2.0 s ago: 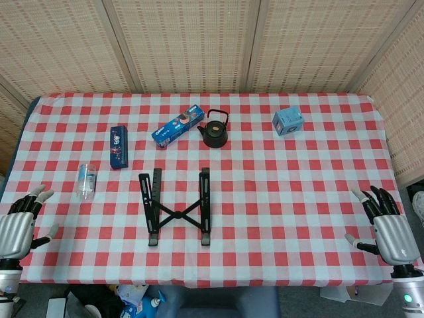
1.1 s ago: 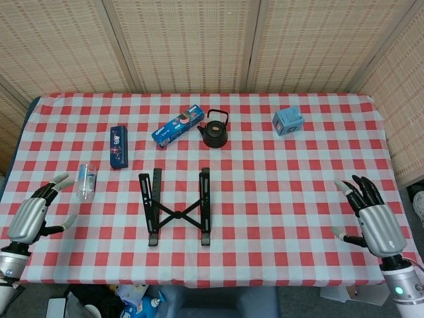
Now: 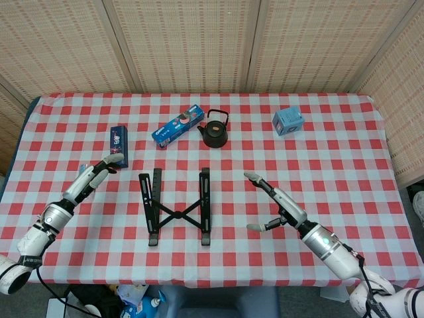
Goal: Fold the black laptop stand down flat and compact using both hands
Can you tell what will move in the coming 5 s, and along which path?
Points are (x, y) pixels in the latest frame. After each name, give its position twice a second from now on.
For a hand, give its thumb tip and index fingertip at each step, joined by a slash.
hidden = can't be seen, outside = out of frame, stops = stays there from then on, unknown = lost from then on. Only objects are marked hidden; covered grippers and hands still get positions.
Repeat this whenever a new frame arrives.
black folding laptop stand: (178, 207) (178, 207) (178, 207) (177, 208) (177, 210) (176, 216) stops
left robot hand: (107, 172)/(123, 157) (121, 170)/(136, 159) (128, 166)/(146, 163) (130, 165)/(152, 171) (124, 169)/(149, 180) (113, 182)/(141, 191) (112, 198)/(134, 202) (121, 219)/(131, 205) (128, 233)/(133, 208) (136, 235)/(140, 210) (141, 239)/(146, 216)
right robot hand: (248, 227)/(244, 174) (235, 223)/(233, 174) (219, 217)/(216, 171) (209, 216)/(204, 173) (210, 227)/(198, 186) (215, 250)/(197, 205) (220, 254)/(203, 209) (222, 242)/(208, 201) (222, 238)/(208, 199) (219, 237)/(207, 201) (216, 238)/(206, 205)

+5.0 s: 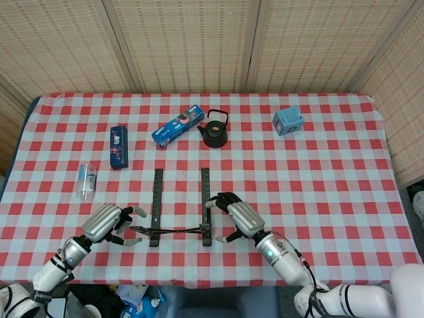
left robot hand: (141, 239)/(146, 216) (142, 237)/(147, 218) (142, 236)/(146, 219) (146, 232)/(148, 219) (148, 230)/(148, 221) (148, 231)/(147, 222) (148, 231)/(147, 223) (148, 232)/(147, 224) (147, 231)/(151, 218) (143, 229)/(149, 206) (135, 220)/(139, 192)
right robot hand: (216, 238)/(206, 205) (213, 239)/(205, 214) (211, 238)/(205, 218) (210, 237)/(207, 218) (210, 235)/(207, 219) (209, 235)/(206, 219) (208, 233)/(206, 217) (208, 234)/(208, 218) (209, 236)/(205, 210) (210, 235)/(201, 194) (211, 227)/(201, 182)

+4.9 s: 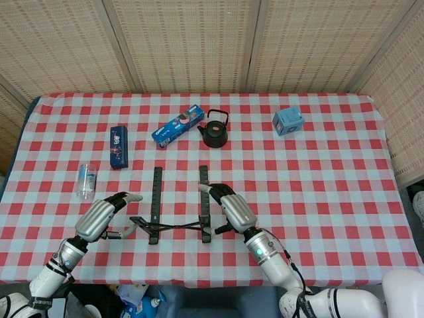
black folding laptop stand: (176, 213) (177, 207) (179, 205) stops
left robot hand: (136, 225)/(142, 198) (130, 200)/(129, 168) (113, 195)/(118, 162) (120, 192)/(132, 163) (138, 190)/(154, 161) (145, 191)/(161, 161) (146, 192)/(159, 162) (147, 193)/(158, 163) stops
right robot hand: (212, 231)/(199, 187) (206, 210)/(208, 162) (220, 204)/(218, 155) (226, 217)/(204, 181) (211, 219)/(187, 198) (205, 217)/(183, 199) (202, 215)/(180, 200) (200, 214)/(178, 200) stops

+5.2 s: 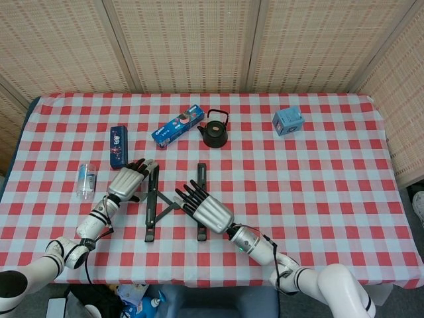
left robot hand: (147, 194)/(157, 164) (148, 197)/(160, 166) (152, 201)/(164, 169) (160, 202)/(168, 171) (152, 199)/(162, 166) (127, 190)/(133, 154) (110, 186)/(109, 148) (104, 187)/(101, 149) (100, 188)/(97, 149) (98, 188)/(95, 150) (96, 188)/(94, 150)
right robot hand: (198, 212)/(174, 198) (197, 211)/(172, 197) (195, 211)/(169, 196) (193, 211)/(164, 197) (191, 212)/(160, 199) (190, 217)/(162, 207) (189, 222)/(166, 221) (192, 223)/(165, 223) (193, 223)/(160, 226) stops

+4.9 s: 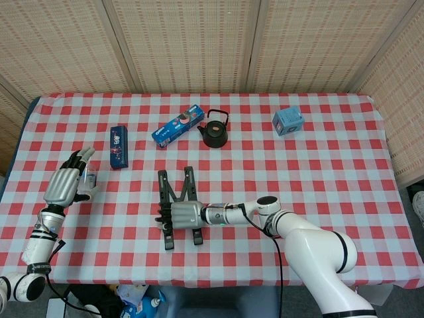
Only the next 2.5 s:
right robot hand: (195, 223)/(158, 225) (195, 223)/(156, 227) (195, 223)/(165, 224) (193, 223)/(162, 224) (189, 218)/(156, 214) (189, 211)/(161, 200)

